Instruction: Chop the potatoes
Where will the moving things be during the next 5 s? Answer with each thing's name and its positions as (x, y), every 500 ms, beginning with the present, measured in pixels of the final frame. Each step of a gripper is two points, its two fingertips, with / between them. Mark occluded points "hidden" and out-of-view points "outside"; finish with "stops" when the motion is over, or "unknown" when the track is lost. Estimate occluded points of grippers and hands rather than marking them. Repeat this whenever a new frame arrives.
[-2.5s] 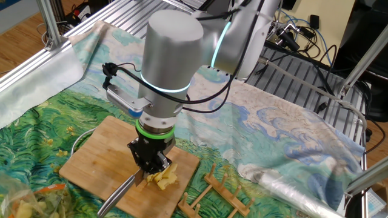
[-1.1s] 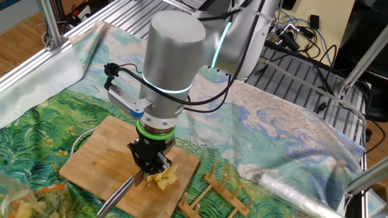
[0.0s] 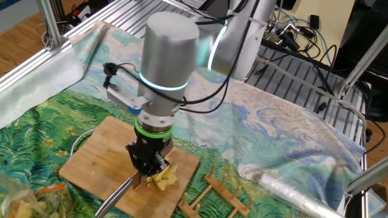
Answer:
steel kitchen knife: (138, 176) (138, 177) (138, 176) (137, 174) (136, 171) (135, 169) (136, 168) (136, 171) (136, 173) (138, 170) (140, 165)
gripper: (144, 178)/(144, 178) (142, 179)/(142, 179) (142, 177)/(142, 177) (141, 172)/(141, 172) (140, 170)/(140, 169) (140, 170)/(140, 170) (141, 169)/(140, 169) (142, 175)/(142, 175) (142, 174)/(142, 174) (141, 171)/(141, 171) (145, 165)/(145, 164)

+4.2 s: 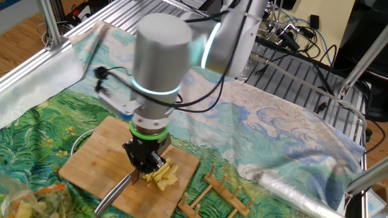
steel kitchen knife: (136, 173) (138, 168) (141, 163) (151, 163) (166, 165) (178, 171) (185, 178) (188, 182) (189, 182) stops
gripper: (142, 174)/(142, 174) (142, 168)/(141, 168) (147, 165)/(147, 165) (158, 165)/(157, 165) (174, 165)/(174, 164) (188, 172)/(187, 171) (194, 181)/(194, 180) (193, 185)/(193, 184) stops

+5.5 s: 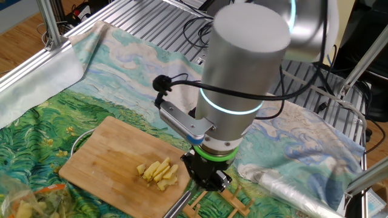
steel kitchen knife: (198, 187) (199, 194) (198, 197) (197, 200) (197, 201) stops
gripper: (201, 188)/(200, 188) (202, 194)/(202, 194) (198, 201)/(198, 201) (196, 206)/(196, 205) (196, 207)/(196, 206) (196, 207)/(196, 207) (198, 208)/(196, 206) (203, 208)/(192, 199) (205, 196)/(193, 186) (200, 180)/(188, 171) (183, 167)/(170, 160)

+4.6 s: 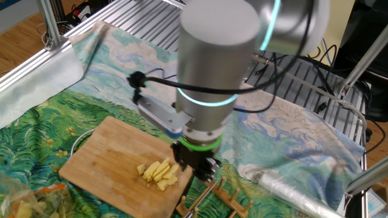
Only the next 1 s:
gripper: (198, 177)/(185, 168) (180, 167)/(167, 160) (161, 162)/(158, 161)

